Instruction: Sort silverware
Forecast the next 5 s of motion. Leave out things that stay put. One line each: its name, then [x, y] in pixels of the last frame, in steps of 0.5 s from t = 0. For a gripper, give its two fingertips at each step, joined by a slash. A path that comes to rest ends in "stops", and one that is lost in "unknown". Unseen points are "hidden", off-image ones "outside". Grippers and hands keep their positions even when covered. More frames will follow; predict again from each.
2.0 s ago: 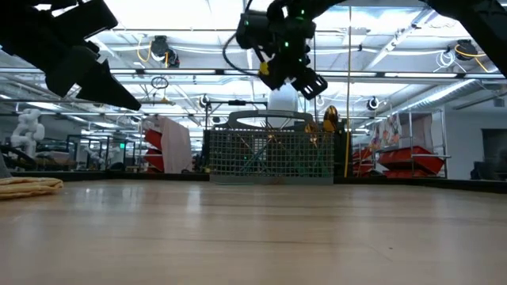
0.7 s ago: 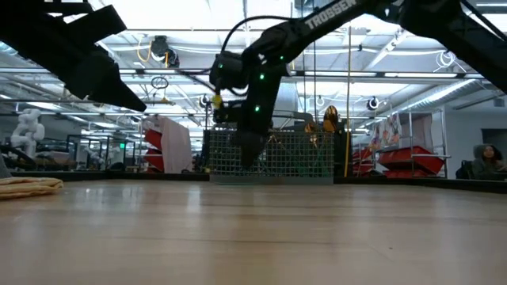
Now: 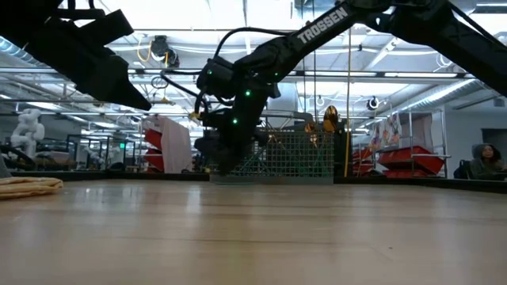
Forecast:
gold fork with green handle: [253, 182] [253, 182] [253, 182] [253, 182] [253, 182] [253, 182] [273, 186] [293, 191] [307, 194] [312, 195] [317, 197]
robot's left gripper: [148, 105]/[150, 107] [147, 107]/[149, 109] [147, 110]/[149, 111] [159, 101]/[161, 102] [200, 109]/[200, 109] [213, 145]/[213, 145] [227, 177]/[227, 177] [237, 189]/[237, 189] [253, 179]/[253, 179] [199, 122]/[199, 122] [157, 90]/[157, 90]
robot's right gripper: [220, 173]/[220, 173] [209, 164]/[209, 164] [221, 169]/[221, 169] [249, 183]/[249, 183] [317, 83]/[317, 83] outside outside outside [339, 19]/[340, 19] [308, 131]/[318, 134] [307, 182]/[318, 181]

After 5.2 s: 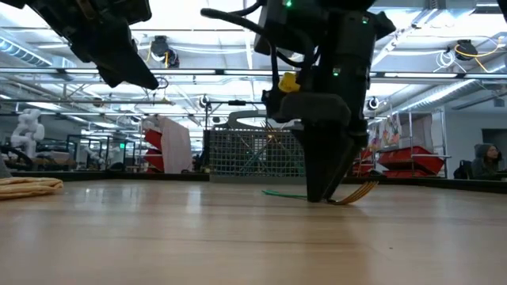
gold fork with green handle: [318, 197] [307, 196] [308, 119] [314, 73] [316, 102] [318, 118] [320, 123] [318, 122] [305, 123] [292, 130] [284, 139]
robot's left gripper: [155, 86]/[155, 86] [150, 92]/[149, 91] [146, 89]/[146, 88] [149, 91]/[148, 90] [150, 93]/[150, 93] [153, 92]/[153, 92] [141, 103]/[141, 103] [145, 72]/[145, 72] [139, 45]/[138, 44] [130, 30]/[130, 29] [130, 30]/[129, 30]
robot's right gripper: [319, 218]/[328, 213] [328, 209]/[328, 209] [320, 98]/[320, 98] [321, 67]/[321, 67] [325, 70]/[325, 70] [331, 93]/[331, 93] [331, 98]/[331, 98] [332, 98]/[332, 98] [321, 85]/[321, 85] [306, 96]/[306, 96] [298, 125]/[298, 125]

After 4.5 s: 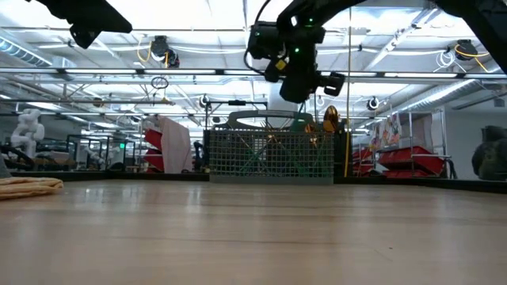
gold fork with green handle: [292, 130] [284, 139] [276, 149] [274, 151] stops
robot's left gripper: [130, 30]/[130, 29] [130, 30]/[129, 30] [129, 31]/[129, 30] [130, 31]/[129, 30] [137, 2]/[137, 1] outside outside outside outside [94, 37]/[92, 36] [51, 31]/[49, 30]
robot's right gripper: [306, 96]/[306, 96] [298, 125]/[298, 125] [297, 133]/[294, 132] [301, 126]/[292, 122] [311, 98]/[303, 92] [338, 44]/[333, 49] outside outside [410, 16]/[396, 28] [441, 30]/[418, 42] [459, 26]/[432, 35]

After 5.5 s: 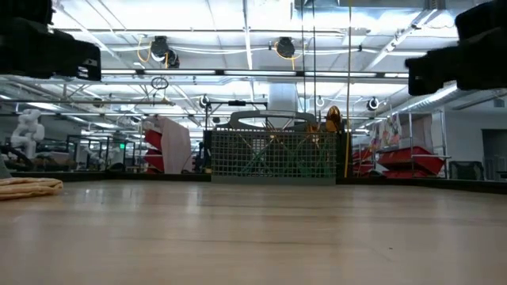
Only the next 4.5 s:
robot's left gripper: [86, 51]/[84, 50] [127, 74]/[127, 74] [131, 76]/[131, 76] [130, 71]/[129, 70] stops
robot's right gripper: [430, 52]/[410, 59] [399, 56]/[389, 62] [432, 14]/[418, 21] [433, 47]/[418, 51] stops

